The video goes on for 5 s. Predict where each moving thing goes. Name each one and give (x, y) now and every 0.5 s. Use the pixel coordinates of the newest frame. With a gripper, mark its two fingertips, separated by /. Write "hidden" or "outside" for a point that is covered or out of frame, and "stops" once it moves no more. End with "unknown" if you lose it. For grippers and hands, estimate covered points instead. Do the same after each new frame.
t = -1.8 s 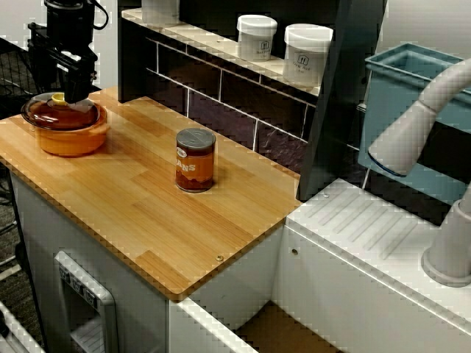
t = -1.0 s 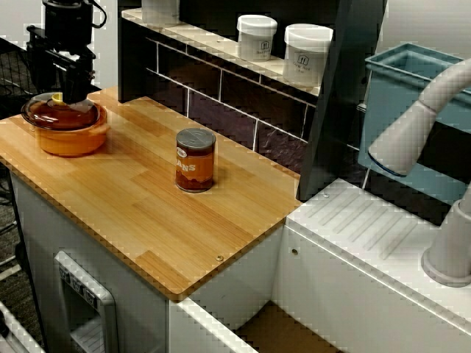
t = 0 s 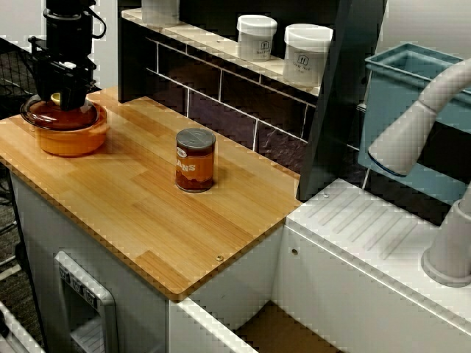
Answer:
glass lid with yellow knob: (60, 111) (57, 108) (49, 93) (58, 90) (80, 116) (91, 143) (93, 160) (96, 170) (100, 178) stops
black robot gripper: (46, 99)/(69, 109) (47, 97)/(64, 104) (39, 82)/(56, 89) (45, 79)/(62, 86) (68, 103)/(84, 111) (80, 130)/(97, 139) (81, 147)/(98, 156) (85, 158)/(102, 167) (86, 159)/(108, 175) (86, 151)/(108, 173) (120, 133)/(113, 155)

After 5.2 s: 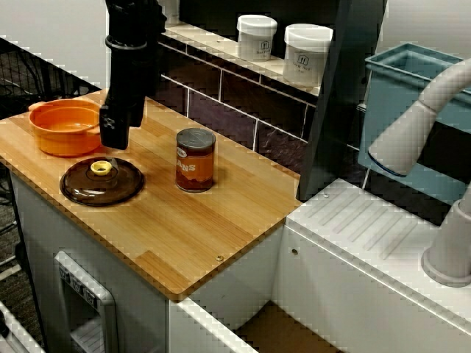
can of beans: (195, 160) (195, 160) (195, 160) (195, 160) (195, 160) (195, 161) (197, 162) (204, 169) (207, 171) stops
black robot gripper: (133, 125)/(115, 147) (140, 121)/(119, 139) (155, 123)/(135, 140) (163, 128)/(141, 142) (174, 132)/(155, 145) (181, 134)/(162, 146) (179, 148)/(159, 160) (181, 158)/(160, 171) (177, 161)/(155, 174) (160, 154)/(144, 170) (144, 146)/(138, 165)

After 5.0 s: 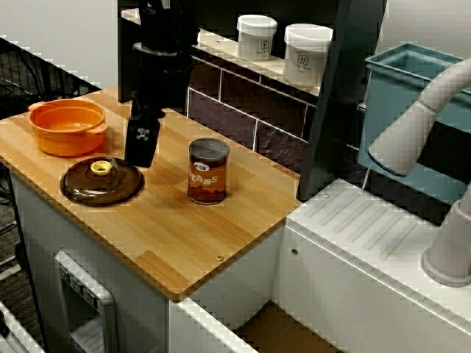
can of beans: (208, 171) (208, 171) (208, 171) (208, 171) (208, 171) (208, 171) (208, 171) (199, 176) (179, 181) (154, 182) (148, 182)
black robot gripper: (144, 146)/(138, 165) (164, 113)/(174, 127) (175, 110)/(201, 124) (178, 118)/(211, 129) (189, 127)/(224, 138) (204, 133)/(242, 142) (213, 143)/(249, 152) (196, 163)/(233, 175) (174, 170)/(211, 183) (150, 164)/(187, 176) (138, 150)/(174, 161)

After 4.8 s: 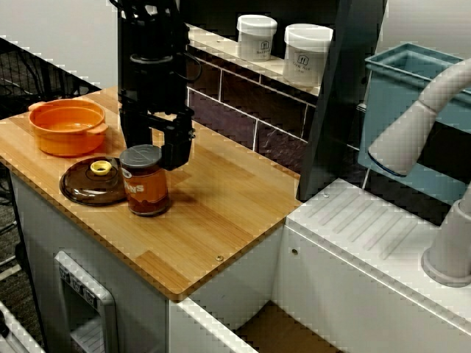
can of beans: (145, 180) (152, 184) (154, 185) (154, 185) (154, 185) (154, 185) (154, 185) (154, 185) (163, 186) (186, 189) (209, 191)
black robot gripper: (138, 156)/(174, 168) (137, 141)/(173, 151) (131, 126)/(166, 135) (97, 104)/(124, 116) (70, 109)/(93, 124) (57, 143)/(78, 164) (72, 158)/(85, 182) (95, 170)/(99, 195) (121, 179)/(129, 204) (151, 182)/(163, 209) (182, 186)/(197, 214)

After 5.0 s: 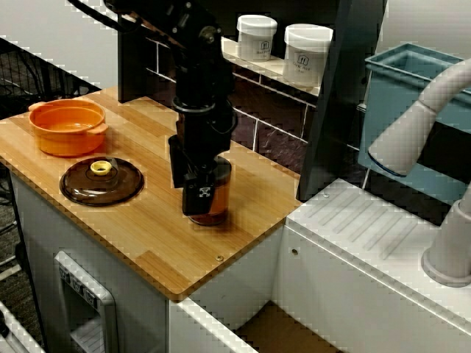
can of beans: (209, 191) (230, 197) (232, 193) (234, 171) (248, 165) (254, 165) stops
orange pot: (68, 128) (68, 128) (68, 128) (68, 128) (68, 128) (68, 128) (68, 128) (68, 128) (68, 128) (69, 126) (62, 120)
black robot gripper: (182, 186)/(197, 214) (203, 192)/(223, 220) (194, 190)/(213, 217) (167, 183)/(185, 207) (141, 163)/(159, 182) (114, 135)/(134, 153) (82, 114)/(95, 130) (55, 101)/(58, 117) (48, 112)/(37, 129) (47, 122)/(37, 139) (48, 126)/(43, 139)

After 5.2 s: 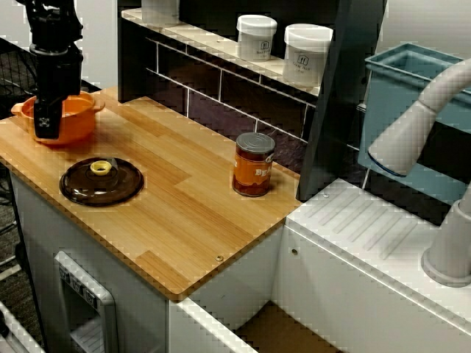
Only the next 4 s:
orange pot: (59, 118) (50, 109) (54, 85) (70, 67) (91, 45) (103, 37) (118, 44) (132, 86) (146, 128)
black robot gripper: (49, 126)/(46, 138) (47, 113)/(44, 123) (53, 87)/(50, 97) (69, 72)/(66, 82) (89, 52)/(87, 62) (99, 47)/(97, 56) (110, 57)/(107, 66) (121, 99)/(117, 110) (132, 142)/(128, 154)

